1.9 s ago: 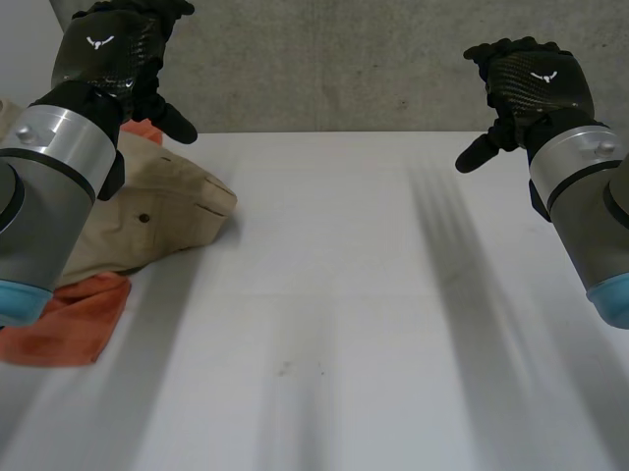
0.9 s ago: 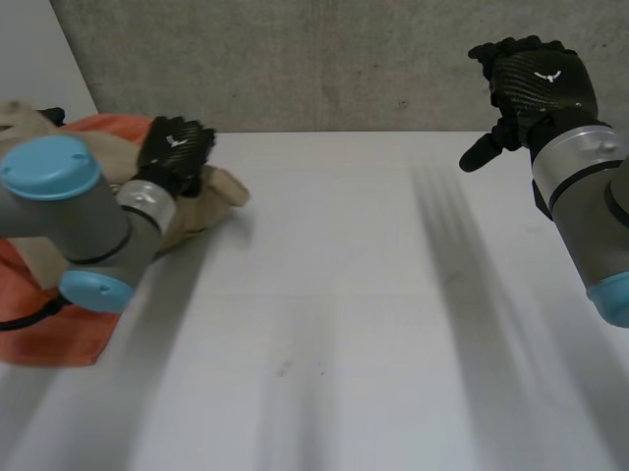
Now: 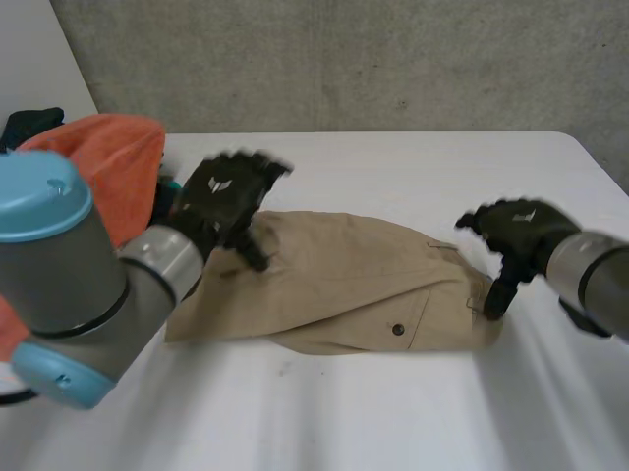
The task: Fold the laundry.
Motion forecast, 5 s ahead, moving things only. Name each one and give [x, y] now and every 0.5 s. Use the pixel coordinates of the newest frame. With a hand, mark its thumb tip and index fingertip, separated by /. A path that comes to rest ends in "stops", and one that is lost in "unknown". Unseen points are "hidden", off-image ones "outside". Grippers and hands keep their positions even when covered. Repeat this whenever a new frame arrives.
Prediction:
khaki shorts: [334, 285] [344, 255] [355, 290] [360, 304] [370, 240] [380, 162] [378, 142] [354, 187] [341, 234] [339, 243] [340, 244]
left robot hand: [262, 266]/[289, 169] [246, 247]/[262, 201] [263, 254]/[284, 180] [252, 327]/[282, 245] [229, 248]/[252, 182] [218, 123]/[230, 69] outside [236, 76]/[224, 39] [240, 209]/[257, 119] [260, 271]/[279, 186] [254, 292]/[273, 222]
right robot hand: [491, 313]/[459, 224] [488, 248]/[469, 201] [463, 236]/[443, 163] [468, 298]/[440, 224] [512, 227]/[484, 168] [545, 113]/[523, 61] outside [476, 106]/[473, 25] [461, 262]/[429, 182] [448, 320]/[419, 255] [454, 318]/[427, 261]

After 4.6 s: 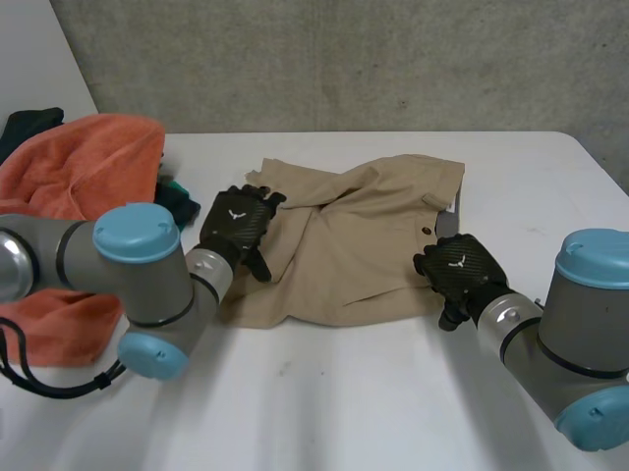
khaki shorts: [339, 243] [341, 245] [343, 246] [343, 249] [340, 258] [333, 261] [326, 257] [342, 218] [358, 108] [349, 156] [352, 268]
left robot hand: [265, 278]/[282, 197] [251, 295]/[271, 228] [237, 313]/[260, 260] [220, 322]/[247, 278] [193, 299]/[225, 248] [204, 245]/[227, 203] [208, 231]/[224, 197] [195, 267]/[207, 235] outside [208, 169]/[222, 129] [216, 330]/[245, 281]
right robot hand: [446, 325]/[419, 263] [456, 316]/[430, 261] [466, 307]/[440, 259] [484, 297]/[456, 253] [536, 283]/[492, 230] [482, 340]/[449, 262] [464, 326]/[440, 262] [511, 220]/[486, 179] [513, 71]/[500, 51] [487, 163]/[471, 121] [494, 322]/[462, 281]

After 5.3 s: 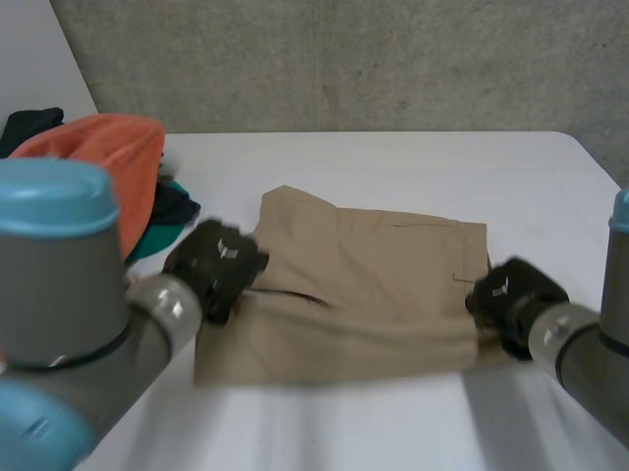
khaki shorts: [349, 294] [359, 267] [364, 254] [358, 264] [353, 274] [352, 276] [352, 276] [352, 276] [352, 276] [423, 210] [528, 184]
left robot hand: [228, 312]/[261, 265] [254, 243]/[281, 176] [267, 201]/[289, 118] [260, 200]/[278, 107] [252, 199]/[267, 95] [281, 249]/[298, 158] [314, 297]/[338, 219] [333, 283]/[380, 194] [352, 270]/[421, 169] [352, 264]/[422, 160] [354, 263]/[425, 158]
right robot hand: [507, 345]/[472, 306] [494, 293]/[468, 231] [462, 266]/[435, 191] [399, 280]/[359, 205] [337, 294]/[283, 219] [368, 295]/[323, 221] [411, 297]/[381, 222] [410, 312]/[390, 235] [410, 328]/[398, 248] [467, 228]/[474, 180] [560, 191]/[578, 161]

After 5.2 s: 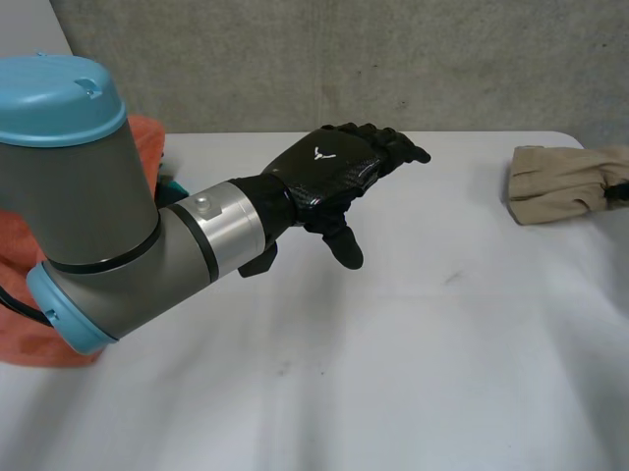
khaki shorts: [578, 184] [593, 195] stops
orange towel: [71, 237] [71, 237] [71, 237] [75, 228] [344, 306] [346, 309] [338, 265] [330, 221] [329, 191] [350, 214] [359, 253]
left robot hand: [356, 263]/[427, 159] [359, 269]/[430, 164] [152, 230]/[177, 153] [93, 137]/[96, 98] [368, 303]/[413, 214] [196, 222]/[220, 134] [177, 179]/[194, 112] [158, 137]/[168, 89] [140, 115]/[145, 83] [128, 177]/[135, 146] [141, 210]/[154, 182]
right robot hand: [607, 193]/[627, 167] outside [518, 305]/[465, 229] [529, 284]/[483, 203] [542, 243]/[514, 148] [481, 241]/[437, 156] [481, 189]/[451, 121] [482, 137]/[464, 87] [494, 106]/[484, 70] [550, 162]/[529, 125] [574, 206]/[542, 171]

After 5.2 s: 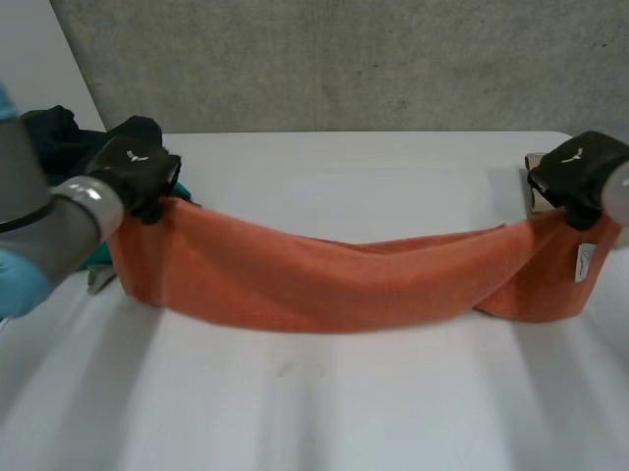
orange towel: [359, 273] [339, 25] [354, 214] [359, 294] [359, 214] [360, 187] [364, 285] [370, 256] [375, 261] stops
left robot hand: [153, 216]/[170, 188] outside [200, 251]/[211, 216] [152, 327]/[190, 282] [171, 249]/[194, 207] [174, 237]/[193, 195] [158, 329]/[193, 284] [207, 208]/[225, 164] [217, 251]/[240, 174] [217, 256]/[240, 172] [222, 254]/[244, 166]
right robot hand: [575, 220]/[538, 186] outside [519, 247]/[496, 209] [611, 336]/[566, 296] [565, 242]/[535, 203] [549, 214]/[521, 175] [581, 308]/[539, 270] [516, 204]/[501, 160] [551, 280]/[525, 216] [614, 276]/[600, 238] [593, 280]/[581, 249]

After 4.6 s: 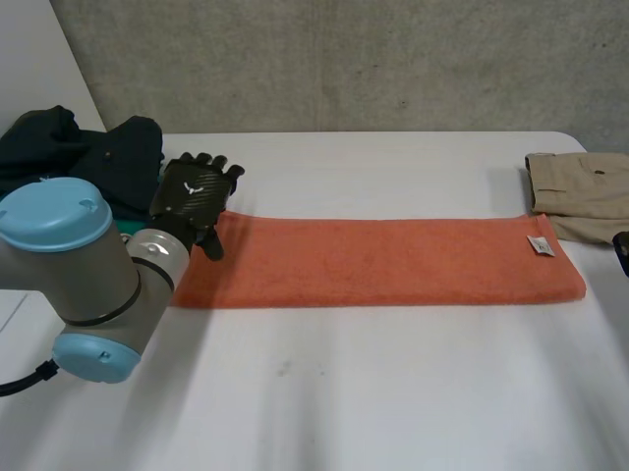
orange towel: [375, 261] [374, 260] [400, 267] [359, 272] [319, 273] [319, 273] [319, 273] [337, 274] [336, 285] [332, 289] [329, 291]
left robot hand: [216, 255]/[240, 171] [223, 254]/[245, 165] [219, 237]/[240, 142] [196, 230]/[214, 130] [194, 224]/[211, 124] [316, 282]/[344, 205] [243, 250]/[263, 174] [216, 231]/[233, 139] [269, 221]/[284, 123] [302, 316]/[313, 235] [298, 247]/[329, 151]
right robot hand: [627, 270]/[617, 238] [584, 283]/[572, 252] [604, 240]/[590, 213] [408, 275]/[369, 238] [353, 276]/[309, 197] [402, 325]/[371, 254] [415, 313]/[390, 266] [355, 288]/[322, 246] [363, 275]/[337, 186] [377, 306]/[352, 230] [380, 309]/[341, 226]

